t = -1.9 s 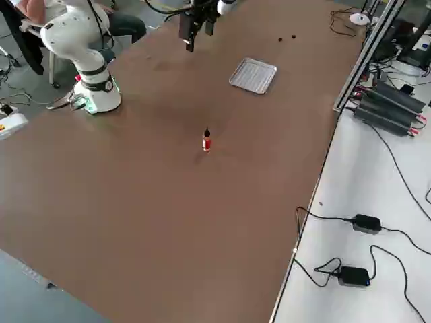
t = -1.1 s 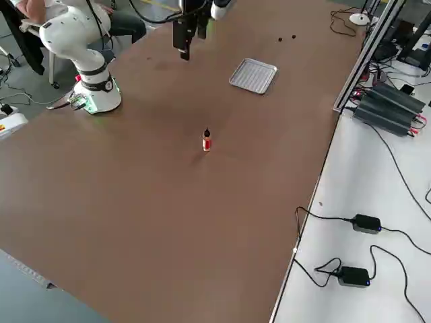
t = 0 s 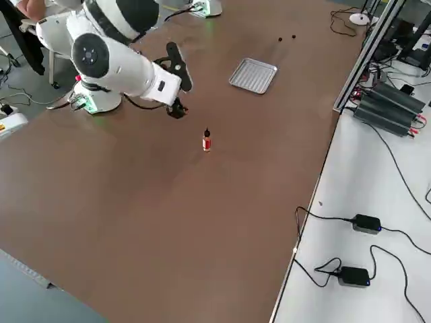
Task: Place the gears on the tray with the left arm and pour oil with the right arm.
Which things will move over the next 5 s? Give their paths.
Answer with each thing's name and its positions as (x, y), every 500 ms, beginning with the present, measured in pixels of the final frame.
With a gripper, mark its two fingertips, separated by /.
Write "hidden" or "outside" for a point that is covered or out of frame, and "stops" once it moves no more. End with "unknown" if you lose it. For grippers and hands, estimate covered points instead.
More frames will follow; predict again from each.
small oil bottle with red label: (207, 141) (207, 141) (207, 141) (207, 141) (207, 141) (207, 141) (207, 140) (207, 140) (209, 139) (214, 136) (218, 131)
left gripper: (185, 111)/(167, 96) (195, 124)/(176, 109) (204, 137)/(186, 121) (210, 142)/(192, 128) (212, 142)/(197, 130) (215, 141)/(202, 132) (215, 141)/(204, 133) (213, 140)/(204, 135) (214, 139)/(207, 135) (219, 136)/(211, 131) (223, 131)/(216, 127)
right gripper: outside outside (284, 28)/(287, 22) (283, 31)/(286, 25) (281, 34)/(284, 28) (280, 38)/(283, 32) (279, 40)/(281, 35) (278, 41)/(280, 38) stops

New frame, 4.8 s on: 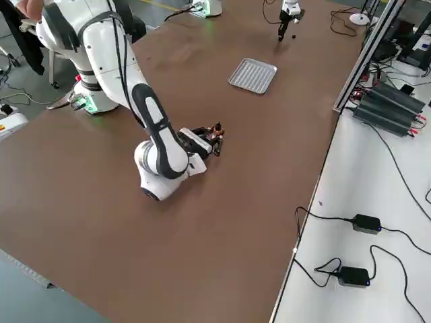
small oil bottle with red label: (217, 134) (221, 126) (225, 116) (229, 106) (233, 98) (234, 89) (234, 79) (238, 70) (236, 65) (234, 60) (235, 55)
small black gear: (280, 40) (278, 42) (271, 46) (261, 54) (252, 62) (252, 67) (251, 71) stops
left gripper: (222, 134)/(214, 129) (225, 127)/(218, 122) (230, 117)/(221, 113) (234, 107)/(225, 103) (237, 100)/(229, 95) (237, 90)/(229, 85) (237, 81)/(230, 75) (240, 72)/(233, 67) (239, 67)/(232, 61) (238, 62)/(231, 55) (238, 58)/(232, 50)
right gripper: (279, 41)/(281, 38) (278, 43)/(278, 40) (271, 47)/(272, 45) (261, 55)/(262, 52) (252, 64)/(253, 61) (252, 68)/(253, 65) (251, 73)/(253, 70) (269, 65)/(271, 60) (284, 53)/(287, 47) (297, 43)/(299, 37) (295, 41)/(298, 35)

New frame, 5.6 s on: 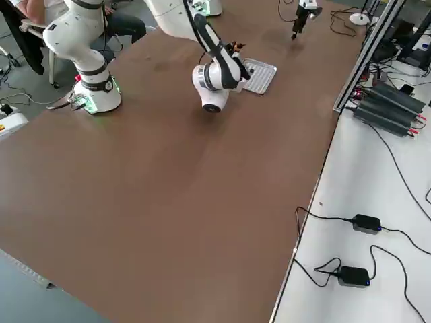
small black gear: (294, 36) (293, 37) (293, 37) (292, 37) (291, 38) (290, 39) (282, 42) (269, 50) (263, 56) (258, 63) (255, 67)
right gripper: (293, 39)/(296, 33) (292, 39)/(295, 34) (292, 39)/(294, 35) (291, 38)/(293, 36) (290, 39)/(292, 37) (289, 40)/(291, 37) (282, 44)/(283, 41) (269, 51)/(269, 48) (263, 58)/(264, 55) (258, 64)/(259, 61) (263, 62)/(265, 58)

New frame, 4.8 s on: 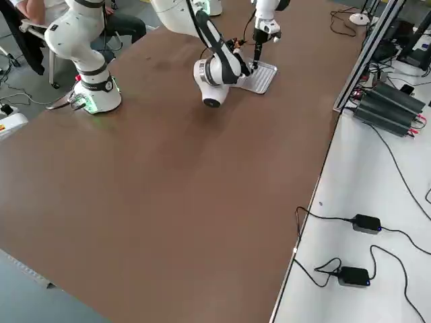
small oil bottle with red label: (237, 44) (240, 38) (244, 33) (244, 33) (244, 35) (244, 37) (243, 40) (242, 42) (242, 43) (242, 44) (241, 50)
left gripper: (239, 48)/(234, 40) (242, 42)/(238, 34) (245, 37)/(242, 28) (244, 37)/(243, 29) (244, 39)/(244, 31) (243, 41)/(245, 33) (242, 43)/(245, 36) (241, 45)/(245, 38) (241, 46)/(245, 39) (241, 47)/(245, 40) (240, 53)/(243, 47)
right gripper: (255, 68)/(256, 65) (276, 52)/(278, 48) (297, 37)/(299, 31) outside outside outside outside outside outside outside outside

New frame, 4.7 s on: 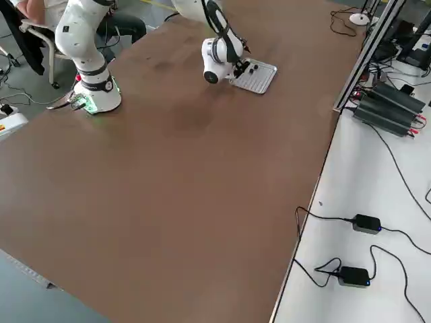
small oil bottle with red label: (242, 44) (241, 54) (239, 63) (237, 72) (228, 91) (220, 111) (213, 126) (209, 132) (209, 135) (208, 138) (207, 139)
left gripper: (240, 48)/(245, 41) (240, 57)/(241, 50) (240, 66)/(237, 59) (240, 75)/(234, 69) (232, 94)/(225, 88) (224, 112)/(217, 107) (217, 127)/(209, 123) (214, 134)/(205, 130) (214, 136)/(205, 132) (214, 138)/(204, 134) (213, 140)/(203, 135)

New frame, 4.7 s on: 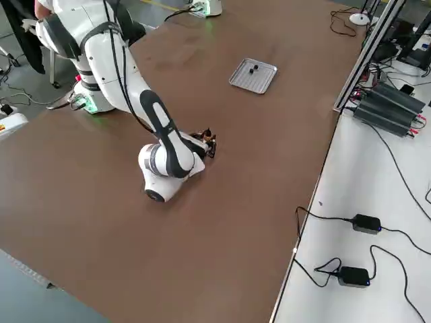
left gripper: (213, 139)/(204, 135) (213, 141)/(202, 135) (213, 143)/(200, 135) (213, 144)/(196, 134) (213, 143)/(192, 131) (217, 124)/(203, 113) (224, 92)/(222, 84) (227, 66)/(237, 59) (219, 64)/(232, 52) (211, 63)/(226, 45) (204, 64)/(220, 44)

